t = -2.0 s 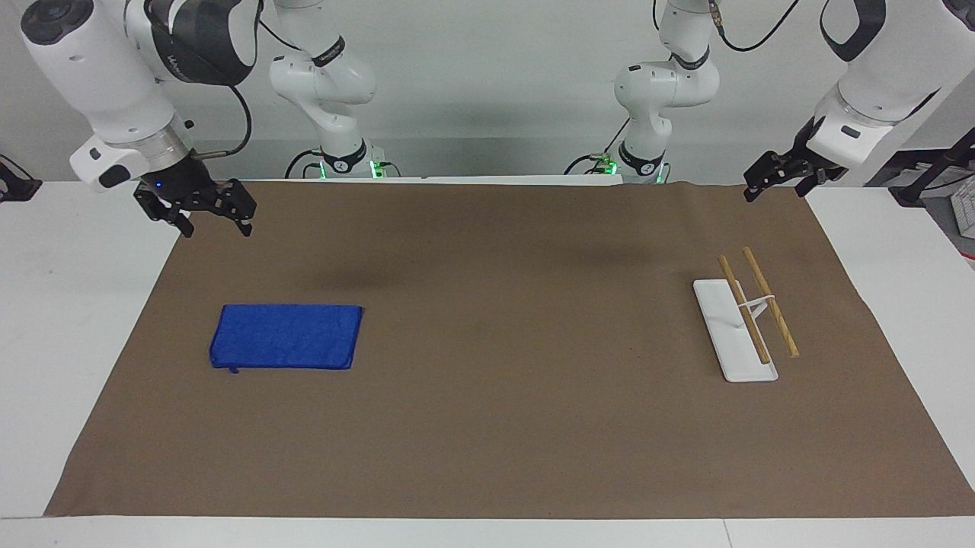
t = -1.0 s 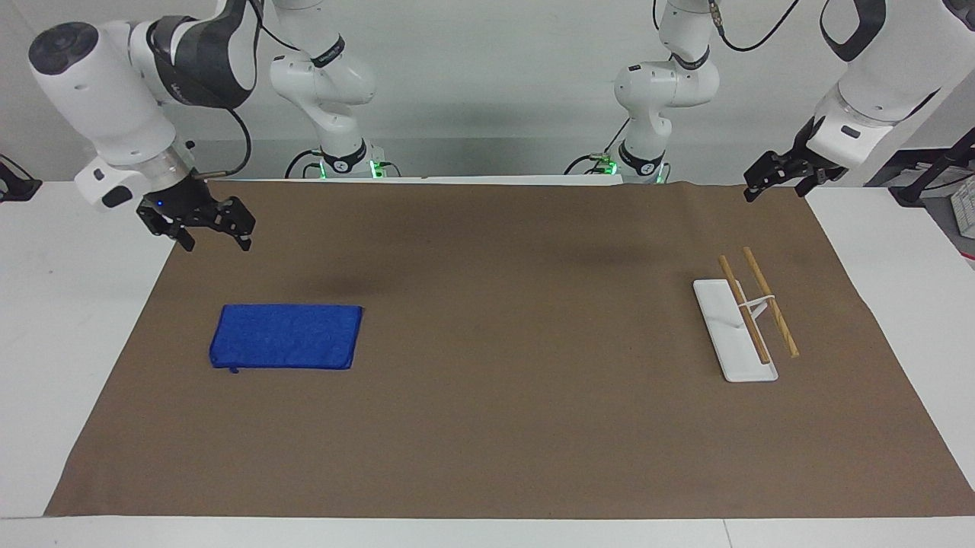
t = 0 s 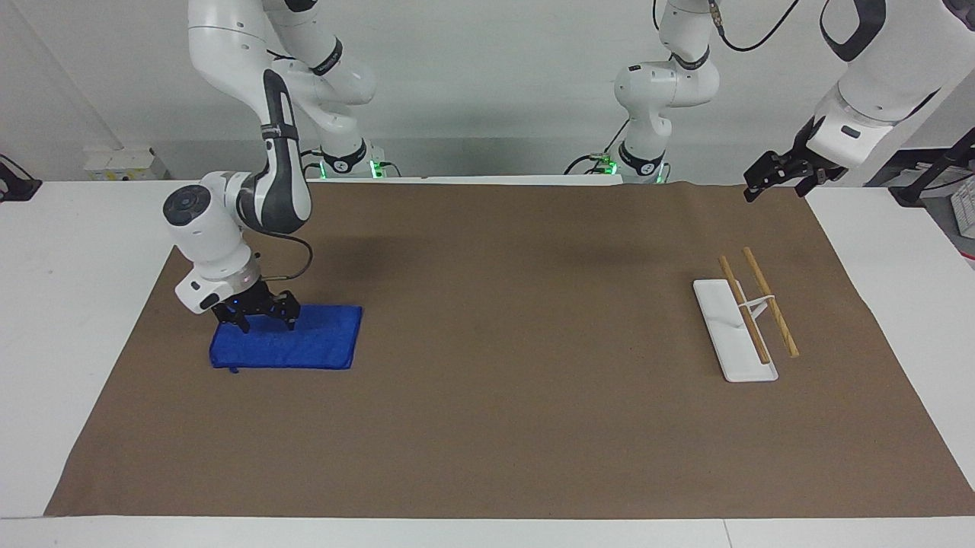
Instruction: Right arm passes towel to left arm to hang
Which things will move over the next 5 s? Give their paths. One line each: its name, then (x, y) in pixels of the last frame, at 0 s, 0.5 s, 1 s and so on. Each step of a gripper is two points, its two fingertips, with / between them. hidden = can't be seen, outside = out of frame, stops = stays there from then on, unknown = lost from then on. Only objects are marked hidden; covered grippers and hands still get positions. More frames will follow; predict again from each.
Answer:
blue towel: (286, 336) (286, 336) (286, 336) (291, 334) (330, 316) (442, 272) (549, 239) (592, 220) stops
robot's left gripper: (751, 197)/(799, 192) (751, 197)/(799, 192) (751, 197)/(799, 192) (754, 203)/(798, 192) (734, 226)/(758, 204) (708, 244)/(704, 214) (649, 252)/(639, 221) (630, 255)/(621, 228) (624, 254)/(617, 233) (618, 244)/(618, 244) (618, 244)/(618, 244)
robot's right gripper: (249, 330)/(291, 327) (257, 334)/(295, 332) (266, 337)/(291, 335) (276, 336)/(279, 336) (310, 302)/(313, 303) (428, 257)/(431, 259) (535, 224)/(537, 226) (578, 207)/(580, 208) stops

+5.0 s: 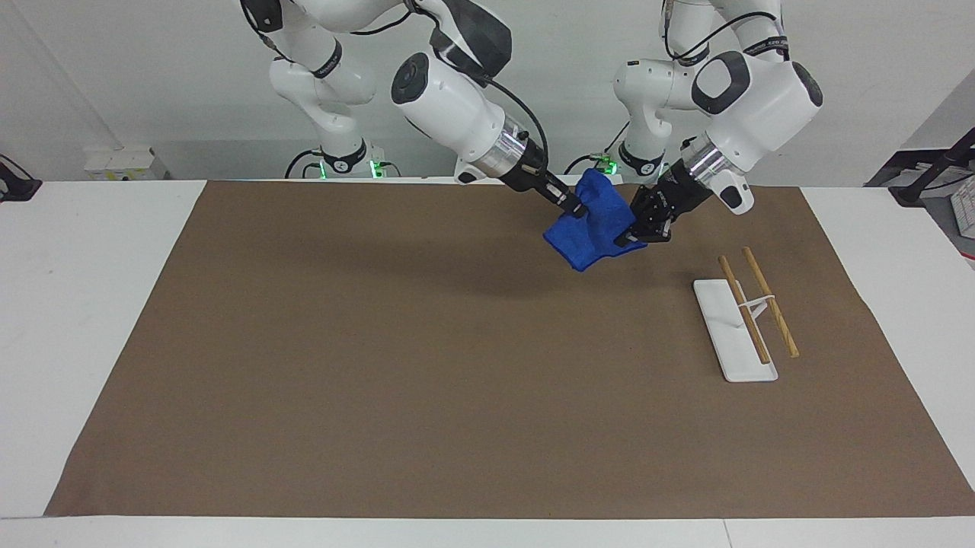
blue towel: (593, 224) (600, 262) (611, 268) (647, 286) (676, 286) (707, 296) (717, 303) (725, 304) (748, 301) (772, 303) (778, 300)
robot's left gripper: (618, 244)/(618, 244) (626, 249)/(626, 248) (637, 255)/(637, 254) (666, 262)/(666, 261) (696, 268)/(696, 268) (731, 281)/(731, 281) (746, 289)/(746, 289) (751, 291)/(751, 290) (784, 289)/(783, 289) (825, 285)/(824, 285) (836, 284)/(836, 283)
robot's right gripper: (576, 207)/(582, 212) (549, 208)/(582, 222) (453, 256)/(500, 255) (325, 263)/(378, 262) (182, 245)/(238, 245) (204, 240)/(259, 241) (206, 239)/(261, 240) (213, 240)/(269, 240) (216, 239)/(271, 239) stops

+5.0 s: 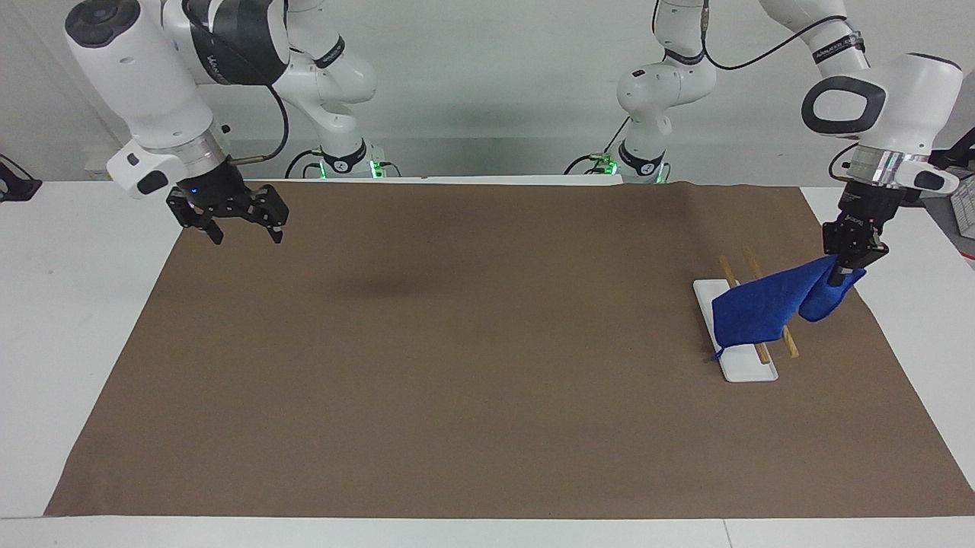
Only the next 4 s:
blue towel: (778, 300) (775, 303) (770, 305) (773, 303) (774, 301) (754, 310) stops
robot's left gripper: (836, 283)/(836, 283) (832, 291)/(831, 291) (826, 292)/(826, 292) (832, 291)/(831, 291) (839, 291)/(836, 287) (856, 292)/(842, 272) (873, 259)/(878, 234) (805, 219)/(835, 199) (764, 200)/(809, 189)

